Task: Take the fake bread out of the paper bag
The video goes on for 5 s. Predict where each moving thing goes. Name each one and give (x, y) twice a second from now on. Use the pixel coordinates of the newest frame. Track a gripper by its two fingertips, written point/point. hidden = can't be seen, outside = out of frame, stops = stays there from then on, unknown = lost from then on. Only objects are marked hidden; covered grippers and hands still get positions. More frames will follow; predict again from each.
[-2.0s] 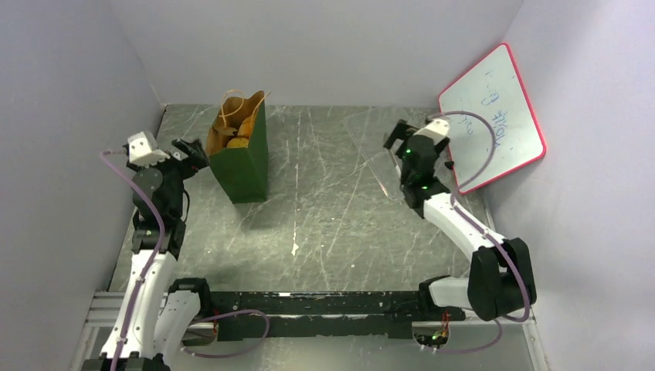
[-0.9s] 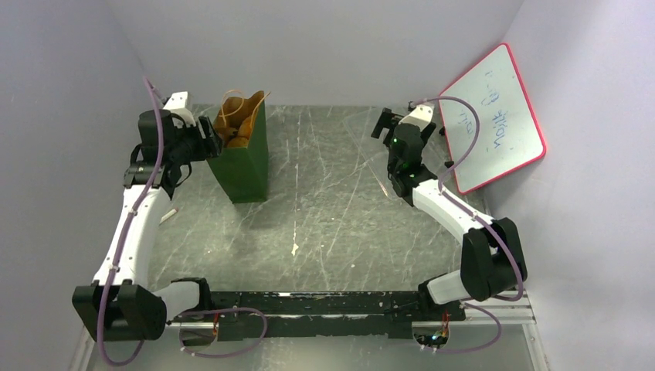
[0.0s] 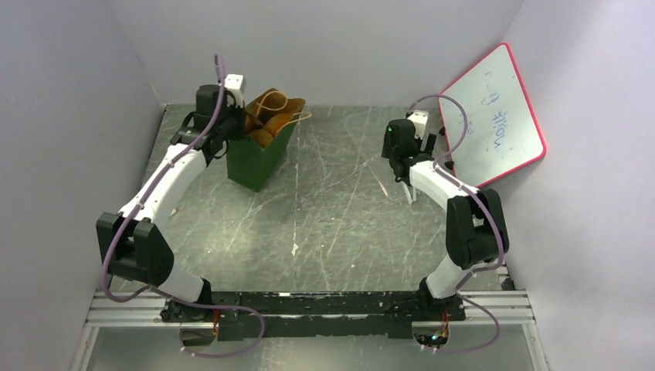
green paper bag: (261, 140) (261, 141) (262, 144) (258, 148) (255, 148) (254, 148) (252, 148) (254, 156) (253, 162) stops
round bread slice: (261, 137) hidden hidden hidden hidden hidden hidden hidden (259, 166) stops
long orange bread loaf: (275, 126) (270, 128) (268, 133) (264, 138) hidden hidden hidden hidden (263, 156) stops
white-handled metal tongs: (403, 170) (403, 170) hidden (393, 170) (365, 169) (362, 169) (359, 169) stops
robot's left gripper: (244, 125)/(245, 125) (243, 127)/(244, 127) (234, 126)/(235, 126) (227, 125)/(227, 125) (224, 120)/(225, 120) (221, 125)/(221, 125) (229, 136)/(230, 136) (244, 149)/(245, 149) (250, 158)/(250, 158) (250, 162)/(250, 162) (251, 163)/(251, 163)
robot's right gripper: (394, 149)/(422, 155) (364, 154)/(390, 154) (356, 160)/(376, 157) (354, 158)/(362, 156) (322, 158)/(329, 157) (306, 162)/(324, 159) (315, 149)/(340, 145) (344, 167)/(372, 163) (350, 177)/(376, 175) stops

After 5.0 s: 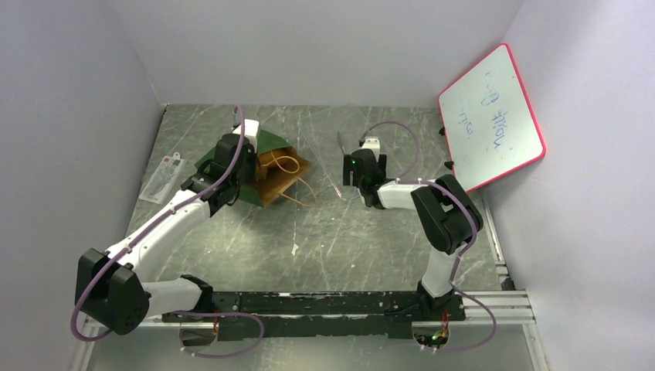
green paper bag: (253, 167) (252, 168) (251, 168) (249, 168) (247, 167) (246, 167) (245, 167) (245, 167) stops
white-handled metal tongs: (355, 168) (357, 170) (357, 169) (346, 176) (327, 192) (307, 204) (287, 202) (275, 197) (271, 192) (266, 188) (265, 187)
robot's right gripper: (350, 173)/(373, 174) (352, 174)/(365, 174) (356, 172)/(367, 172) (346, 182)/(357, 181) (329, 208)/(340, 205) (308, 218)/(319, 213) (289, 215)/(300, 209) (280, 213)/(291, 206) (281, 208)/(292, 200) (278, 207)/(288, 199) (277, 207)/(287, 200)

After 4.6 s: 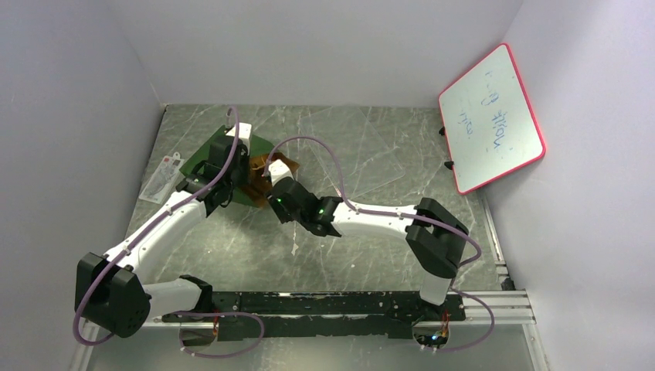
green paper bag: (239, 167) (239, 167) (239, 167) (239, 167) (239, 164) (239, 158) (238, 154) (236, 155) (244, 158) stops
round bread slice: hidden hidden hidden hidden hidden hidden (291, 155) (317, 130) (336, 110) (347, 108) (349, 109)
white-handled metal tongs: (265, 188) (265, 187) (265, 187) (267, 188) (280, 189) (299, 189) (317, 183) (333, 163) (346, 141) (353, 135) (355, 139)
robot's left gripper: (242, 168)/(242, 168) (242, 168)/(242, 168) (243, 168)/(243, 168) (243, 168)/(243, 168) (241, 167)/(241, 167) (244, 157)/(245, 157) (236, 149)/(237, 149) (239, 148)/(240, 148) (249, 154)/(250, 154) stops
robot's right gripper: (277, 206)/(288, 199) (277, 207)/(286, 200) (275, 207)/(286, 199) (279, 205)/(282, 203) (291, 204)/(295, 201) (310, 208)/(314, 205) (327, 203)/(332, 201) (343, 175)/(348, 174) (353, 151)/(358, 151) (354, 146)/(359, 146) (357, 148)/(363, 148)

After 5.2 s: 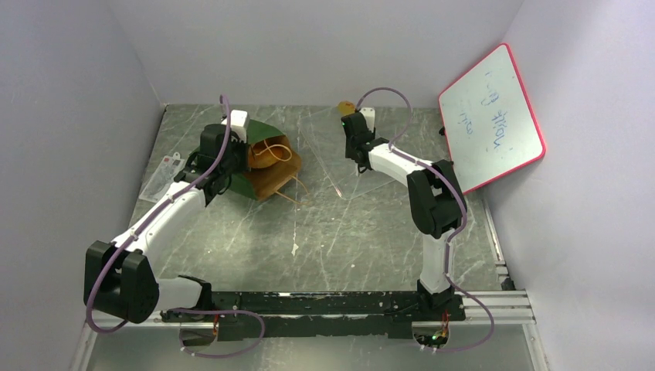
white-handled metal tongs: (355, 142) (359, 147) (360, 154) (347, 166) (330, 183) (317, 197) (308, 197) (304, 193) stops
robot's right gripper: (354, 151)/(365, 152) (356, 157)/(366, 158) (360, 162)/(370, 162) (342, 170)/(350, 169) (331, 191)/(340, 190) (318, 207)/(325, 205) (304, 206)/(313, 204) (302, 188)/(312, 188) (303, 199)/(314, 201) (299, 198)/(309, 201) (299, 192)/(307, 198)

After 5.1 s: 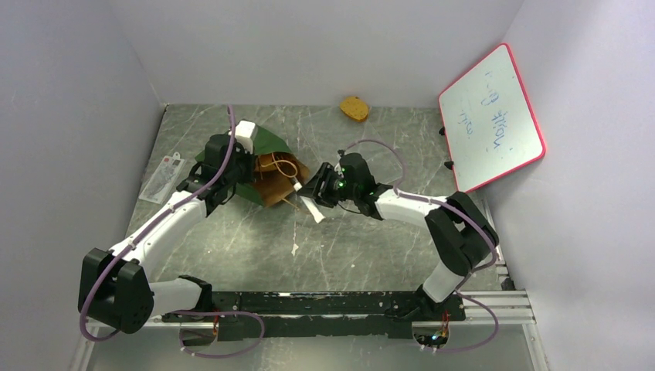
green paper bag: (253, 165) (253, 165) (252, 162) (252, 162) (252, 162) (245, 154) (239, 149) stops
long orange bread loaf: (262, 163) (262, 163) (260, 163) (260, 162) (266, 160) (282, 156) (307, 145) (327, 129) (330, 120) (331, 120) (334, 127)
white-handled metal tongs: (301, 192) (299, 198) (295, 195) (293, 193) (302, 193) (315, 191) (333, 182) (344, 163) (342, 149) (342, 149) (348, 160)
robot's left gripper: (256, 164)/(256, 164) (256, 165)/(256, 165) (255, 166)/(256, 166) (255, 167)/(255, 167) (254, 157)/(254, 157) (249, 149)/(249, 149) (241, 147)/(242, 147) stops
robot's right gripper: (298, 192)/(307, 198) (295, 196)/(304, 202) (291, 188)/(299, 195) (293, 191)/(294, 192) (301, 189)/(301, 190) (314, 189)/(315, 190) (334, 183)/(335, 184) (350, 166)/(351, 167) (343, 145)/(344, 146) (341, 152)/(342, 153) (348, 159)/(351, 165)

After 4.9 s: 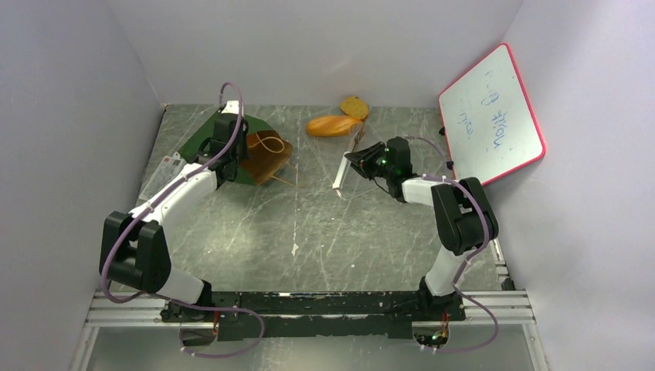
green paper bag: (235, 150) (235, 151) (236, 151) (238, 155) (239, 159) (241, 162) stops
white-handled metal tongs: (347, 158) (353, 169) (354, 173) (347, 179) (339, 186) (325, 196) (308, 194) (293, 189) (288, 186) (284, 184) (282, 183)
robot's left gripper: (237, 146)/(237, 146) (237, 145)/(237, 145) (237, 145)/(237, 145) (236, 147)/(237, 147) (237, 154)/(238, 154) (240, 160)/(240, 160) (241, 159)/(241, 159) (243, 162)/(244, 162) (250, 165)/(250, 165) stops
robot's right gripper: (347, 157)/(349, 162) (350, 169)/(353, 176) (354, 170)/(358, 178) (358, 175)/(362, 182) (348, 184)/(353, 189) (324, 193)/(329, 197) (304, 195)/(309, 199) (292, 185)/(298, 190) (289, 180)/(295, 186) (286, 180)/(292, 186) (281, 181)/(287, 187)

